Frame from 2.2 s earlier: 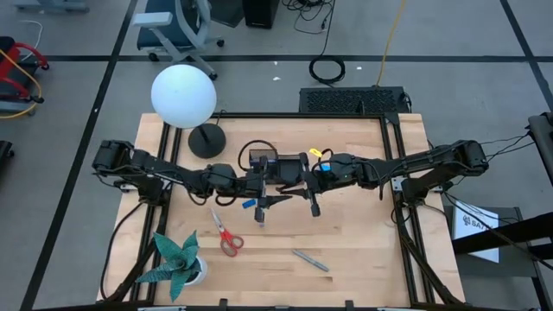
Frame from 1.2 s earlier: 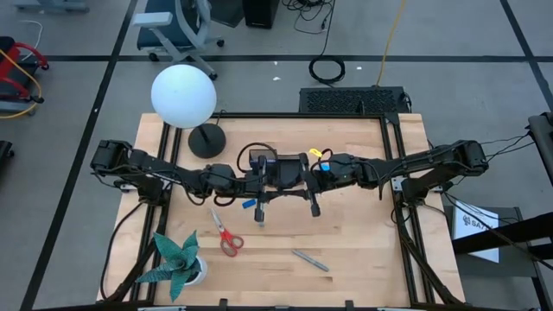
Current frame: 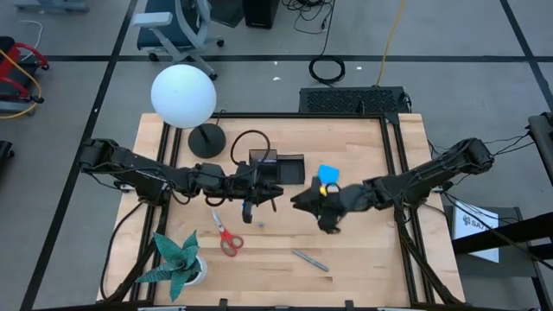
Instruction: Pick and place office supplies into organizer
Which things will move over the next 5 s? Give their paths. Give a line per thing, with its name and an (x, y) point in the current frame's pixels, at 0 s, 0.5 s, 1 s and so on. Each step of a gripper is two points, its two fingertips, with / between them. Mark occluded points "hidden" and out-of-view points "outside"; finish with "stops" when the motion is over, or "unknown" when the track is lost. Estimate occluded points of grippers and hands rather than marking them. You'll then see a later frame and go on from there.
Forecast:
black pen: (271, 197) (272, 204) (279, 205) (281, 208) (283, 210) (288, 208) (291, 197) (290, 179) (283, 159) (278, 153) (273, 153)
robot's left gripper: (283, 190)/(283, 191) (284, 191)/(284, 192) (290, 195)/(290, 196) (292, 197)/(291, 198) (292, 192)/(292, 195) (292, 192)/(292, 197) (285, 192)/(284, 198) (263, 175)/(264, 183) (240, 160)/(242, 166) (233, 156)/(235, 162) (233, 155)/(235, 162)
robot's right gripper: (293, 205)/(291, 200) (290, 211)/(287, 212) (278, 212)/(276, 218) (274, 214)/(273, 215) (276, 211)/(276, 211) (280, 204)/(280, 204) (287, 192)/(287, 192) (286, 175)/(286, 175) (279, 155)/(279, 154) (275, 141)/(275, 140) (267, 150)/(267, 149)

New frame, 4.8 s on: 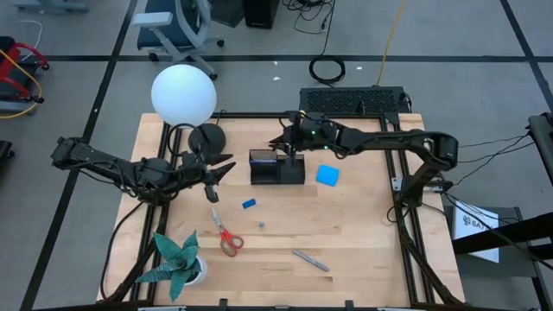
black pen: (274, 151) (271, 154) (269, 157) (267, 159) stops
robot's right gripper: (269, 143)/(269, 142) (265, 152)/(265, 151) (265, 151)/(266, 145) (270, 145)/(271, 139) (278, 172)/(278, 166) (282, 200)/(280, 193) (299, 228)/(297, 222) (304, 240)/(303, 234) (314, 251)/(314, 245) (321, 257)/(322, 250) (318, 258)/(320, 251)

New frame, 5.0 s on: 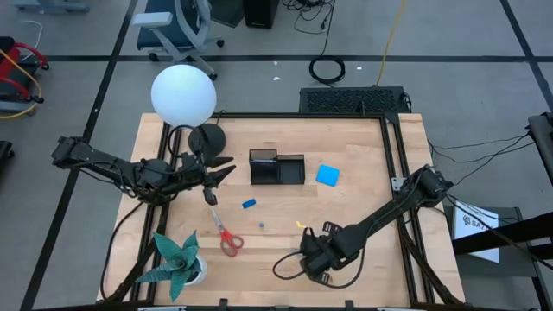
robot's right gripper: (318, 258)/(320, 251) (315, 259)/(317, 252) (303, 280)/(304, 273) (319, 273)/(321, 266) (324, 267)/(326, 261) (321, 260)/(322, 253) (326, 251)/(327, 245) (328, 247)/(329, 245) (320, 239)/(320, 238) (313, 223)/(313, 221) (291, 210)/(291, 208)

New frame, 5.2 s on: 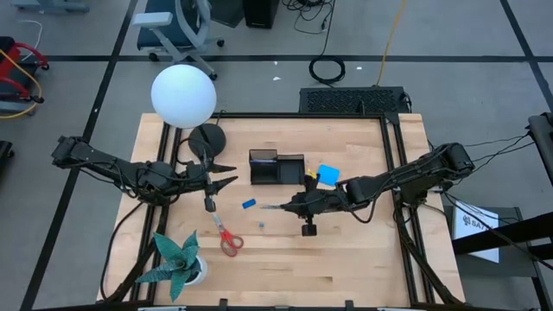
gray marker: (276, 206) (271, 204) (265, 202) (262, 202) (261, 203) (260, 203) (260, 204) (260, 207) (262, 211) (264, 212) (268, 212)
robot's left gripper: (237, 169)/(238, 176) (238, 178)/(238, 185) (249, 191)/(248, 199) (254, 197)/(253, 204) (259, 201)/(258, 209) (268, 203)/(267, 210) (268, 204)/(268, 206) (266, 205)/(266, 207) (268, 206)/(268, 207) (269, 202)/(268, 204) (277, 210)/(276, 211)
robot's right gripper: (286, 208)/(286, 206) (273, 202)/(273, 200) (272, 200)/(272, 198) (270, 201)/(270, 199) (270, 201)/(270, 199) (270, 201)/(270, 199) (270, 203)/(270, 200) (274, 217)/(272, 210) (282, 223)/(279, 222) (278, 224)/(276, 229) (267, 220)/(265, 226)

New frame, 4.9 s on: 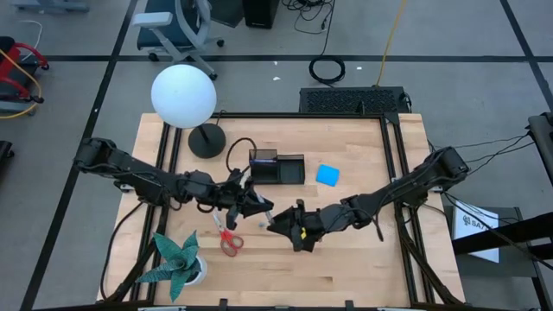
gray marker: (266, 212) (273, 214) (278, 219) (279, 197) (281, 175) (282, 153) (281, 146) (272, 147) (271, 149) (270, 152) (269, 155)
robot's left gripper: (273, 207)/(273, 208) (280, 212)/(279, 213) (282, 203)/(280, 210) (264, 178)/(264, 187) (246, 172)/(247, 179) (239, 161)/(240, 168) (241, 147)/(243, 153) (241, 142)/(243, 147) stops
robot's right gripper: (270, 221)/(268, 227) (266, 224)/(265, 225) (268, 226)/(268, 226) (273, 210)/(273, 209) (269, 177)/(269, 175) (274, 147)/(274, 145) (276, 136)/(276, 135) (265, 139)/(265, 137) (265, 145)/(265, 144) (263, 149)/(263, 148) (263, 149)/(264, 142)

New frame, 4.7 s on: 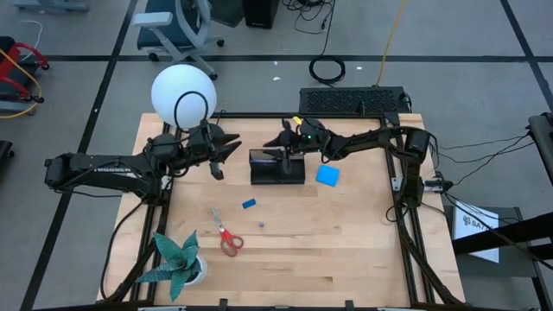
robot's left gripper: (239, 136)/(241, 141) (241, 140)/(242, 146) (243, 148)/(244, 154) (243, 150)/(244, 156) (243, 161)/(243, 167) (242, 164)/(242, 170) (244, 169)/(245, 175) (246, 170)/(246, 176) (246, 173)/(247, 178) (245, 181)/(246, 187) (246, 193)/(247, 198)
robot's right gripper: (263, 150)/(263, 145) (266, 148)/(266, 141) (284, 154)/(283, 146) (290, 151)/(291, 143) (285, 161)/(285, 152) (286, 154)/(286, 146) (314, 117)/(319, 110) (330, 99)/(334, 95) (338, 89)/(342, 86) stops

